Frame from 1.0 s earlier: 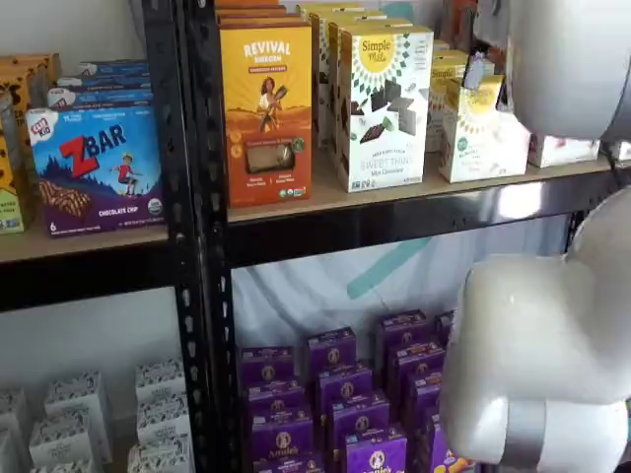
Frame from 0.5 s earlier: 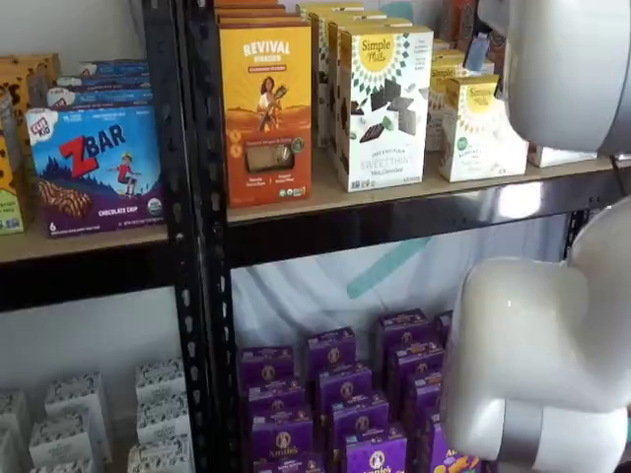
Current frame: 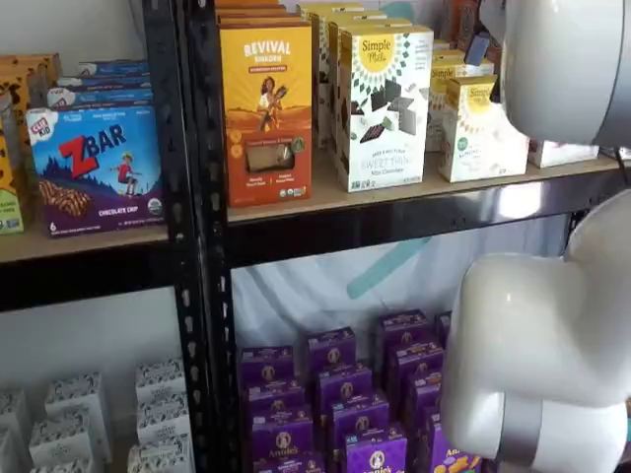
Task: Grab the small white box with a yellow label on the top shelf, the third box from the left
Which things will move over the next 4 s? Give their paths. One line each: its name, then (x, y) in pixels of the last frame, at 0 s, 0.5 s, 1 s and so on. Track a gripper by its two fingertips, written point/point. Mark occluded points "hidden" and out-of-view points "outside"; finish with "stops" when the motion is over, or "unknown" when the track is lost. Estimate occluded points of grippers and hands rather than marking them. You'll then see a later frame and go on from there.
robot gripper: (471, 64)/(494, 101) (470, 74)/(496, 106) (475, 80)/(502, 115) (473, 87)/(499, 123) (470, 90)/(495, 126) (471, 94)/(494, 128) (475, 101)/(492, 127) (478, 106)/(491, 125) (484, 102)/(498, 120)

